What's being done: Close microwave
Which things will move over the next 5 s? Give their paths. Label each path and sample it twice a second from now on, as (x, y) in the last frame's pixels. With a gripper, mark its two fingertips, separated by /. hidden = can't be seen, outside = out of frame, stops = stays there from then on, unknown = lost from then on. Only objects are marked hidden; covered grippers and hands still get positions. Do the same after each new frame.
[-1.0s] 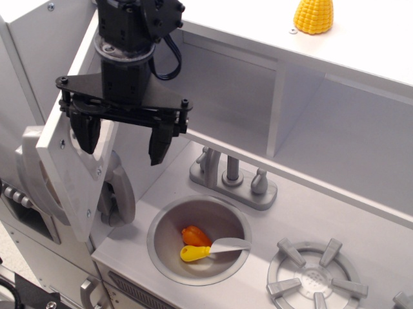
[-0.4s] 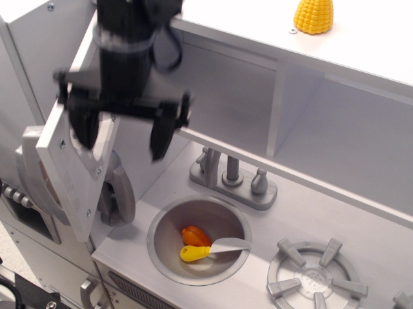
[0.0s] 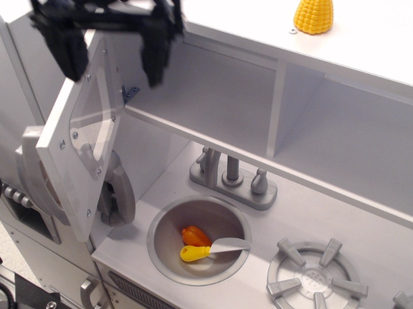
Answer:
white microwave door: (80, 126) (80, 126) (80, 126) (93, 124) (147, 117) (166, 103) (166, 103) (170, 101) (187, 88) (191, 85) (191, 85)
black two-finger gripper: (75, 80)/(154, 86) (12, 64)/(75, 66) (21, 76)/(89, 75) (73, 103)/(141, 102) (139, 96)/(206, 89) (178, 101)/(253, 98) (70, 154)/(139, 164) (90, 118)/(153, 119) (133, 96)/(192, 92) (144, 109)/(203, 108) (113, 134)/(176, 138)

